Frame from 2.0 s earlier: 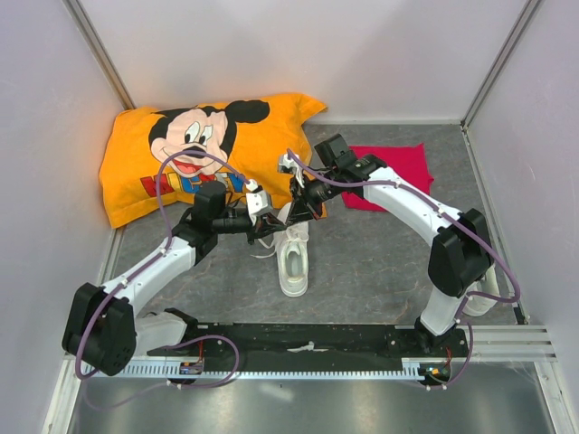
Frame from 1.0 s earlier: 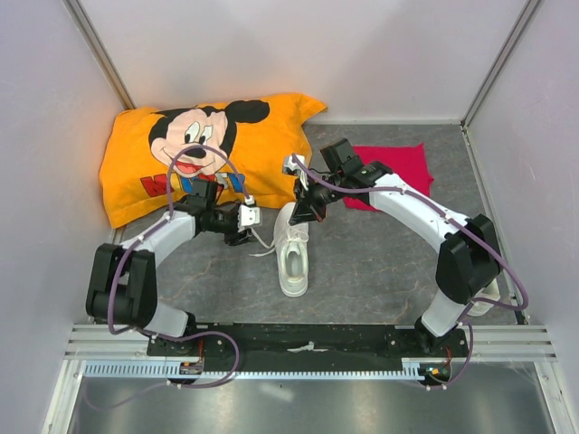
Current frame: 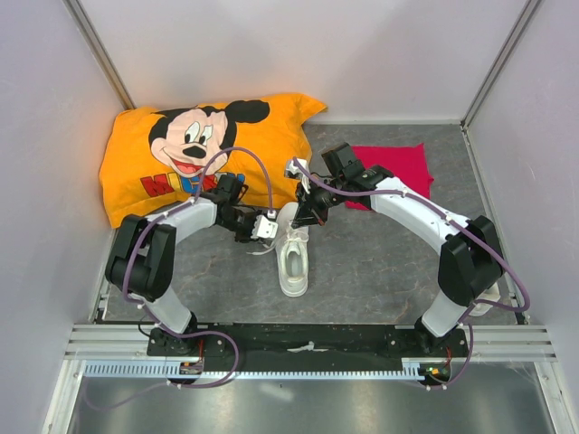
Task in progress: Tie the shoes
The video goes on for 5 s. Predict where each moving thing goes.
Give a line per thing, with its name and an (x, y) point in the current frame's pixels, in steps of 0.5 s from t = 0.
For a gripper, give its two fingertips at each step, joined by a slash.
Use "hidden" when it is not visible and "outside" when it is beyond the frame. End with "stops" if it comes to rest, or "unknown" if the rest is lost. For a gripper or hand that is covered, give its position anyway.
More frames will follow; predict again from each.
white shoelace: (283, 241) (283, 241) (283, 241) (282, 238) (281, 242) (289, 243) (295, 246) stops
robot's left gripper: (268, 234)/(266, 242) (267, 238)/(264, 246) (265, 246)/(265, 246) (258, 230)/(258, 230) (245, 261)/(245, 261) (300, 259)/(300, 259) (339, 249)/(337, 258) (292, 203)/(296, 220) (257, 210)/(265, 223) (252, 221)/(260, 234) (251, 224)/(259, 236)
robot's right gripper: (293, 225)/(293, 225) (293, 225)/(293, 225) (293, 225)/(293, 225) (294, 222)/(294, 222) (293, 218)/(293, 218) (294, 219)/(294, 219) (294, 219)/(294, 219) (292, 221)/(292, 221) (277, 236)/(277, 236) (270, 238)/(270, 237) (268, 237)/(270, 221)

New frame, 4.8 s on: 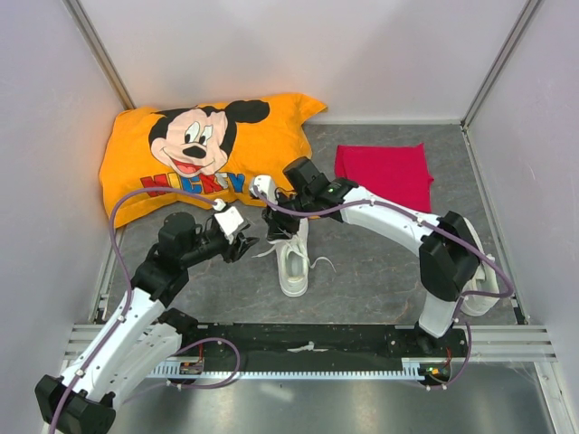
robot's left gripper: (251, 225)/(259, 237) (255, 223)/(263, 235) (255, 223)/(263, 235) (245, 220)/(254, 231) (249, 233)/(251, 237) (254, 232)/(258, 238) (248, 228)/(254, 237) (249, 227)/(255, 235) (249, 228)/(254, 235) (254, 229)/(258, 238) (279, 237)/(282, 250)
robot's right gripper: (268, 238)/(269, 229) (280, 238)/(283, 219) (275, 247)/(276, 232) (252, 241)/(254, 230) (254, 237)/(254, 237) (259, 236)/(260, 232) (299, 243)/(301, 234) (308, 262)/(308, 253) (308, 259)/(308, 259) (304, 244)/(304, 244) (301, 239)/(301, 239)

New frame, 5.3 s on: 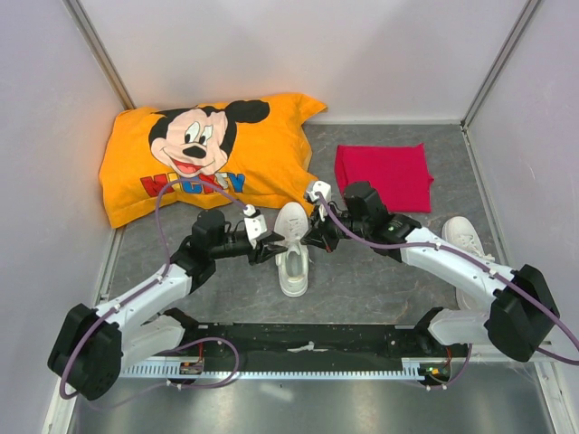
robot's left gripper: (285, 239)/(288, 247) (289, 244)/(289, 244) (289, 246)/(289, 246) (288, 247)/(288, 247) (287, 246)/(287, 246) (282, 235)/(286, 245) (280, 231)/(287, 242) (281, 228)/(289, 237) (284, 228)/(292, 236) (284, 225)/(295, 236) (290, 227)/(293, 230)
robot's right gripper: (301, 240)/(301, 240) (304, 247)/(304, 246) (298, 250)/(302, 240) (294, 247)/(297, 239) (292, 239)/(292, 239) (288, 231)/(288, 231) (287, 227)/(287, 227) stops

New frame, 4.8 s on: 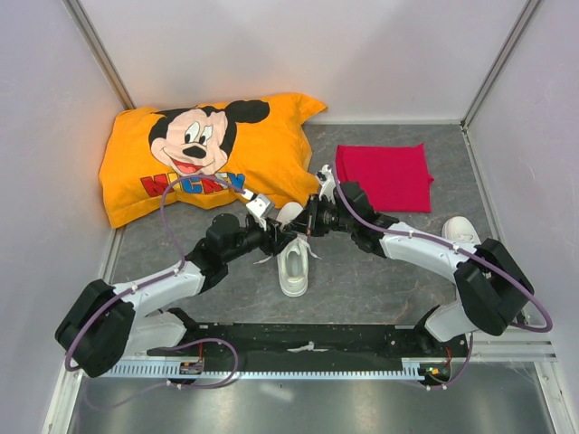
robot's left gripper: (287, 225)/(296, 233) (291, 230)/(291, 230) (292, 233)/(292, 233) (293, 235)/(293, 235) (293, 236)/(293, 236) (294, 236)/(294, 236) (295, 236)/(295, 236) (296, 240)/(296, 240) (295, 242)/(295, 242) (295, 240)/(295, 240) (284, 224)/(294, 242)
robot's right gripper: (287, 227)/(287, 227) (289, 226)/(291, 226) (305, 236)/(314, 228) (307, 256)/(312, 246) (306, 248)/(306, 247) (303, 246)/(303, 246) (287, 265)/(290, 255) (291, 229)/(296, 221) (291, 234)/(295, 230) (291, 235)/(291, 235) (290, 235)/(290, 235)

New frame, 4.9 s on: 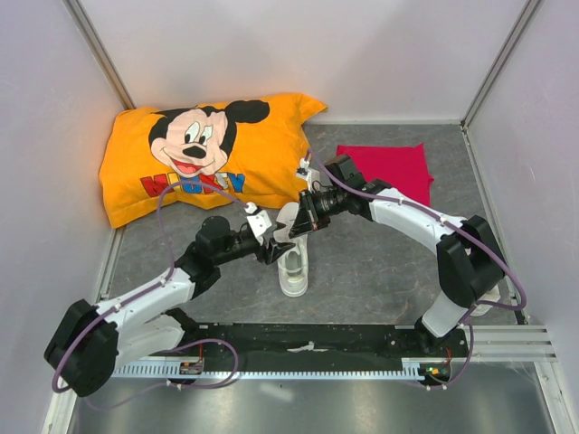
robot's left gripper: (286, 226)/(295, 243) (286, 227)/(294, 242) (286, 226)/(291, 234) (287, 233)/(288, 235) (287, 234)/(287, 234) (286, 234)/(286, 234) (286, 234)/(286, 234) (285, 233)/(285, 233) (285, 233)/(285, 233) (287, 239)/(287, 239) (290, 240)/(290, 240)
robot's right gripper: (290, 235)/(290, 235) (286, 232)/(286, 232) (285, 231)/(285, 231) (285, 230)/(285, 230) (290, 226)/(294, 226) (301, 225)/(302, 222) (289, 236)/(291, 229) (288, 237)/(289, 231) (288, 232)/(288, 232) (290, 226)/(290, 226) (290, 224)/(290, 224)

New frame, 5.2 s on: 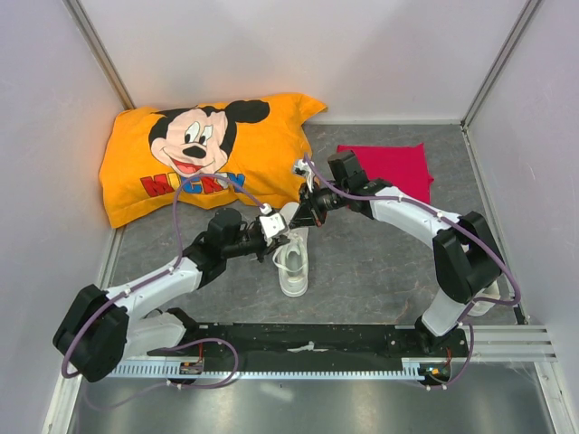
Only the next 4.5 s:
robot's right gripper: (290, 225)/(290, 225) (290, 225)/(290, 225) (291, 225)/(291, 225) (291, 226)/(291, 226) (292, 227)/(292, 227) (300, 211)/(302, 207) (299, 220)/(302, 217) (297, 223)/(299, 220) stops

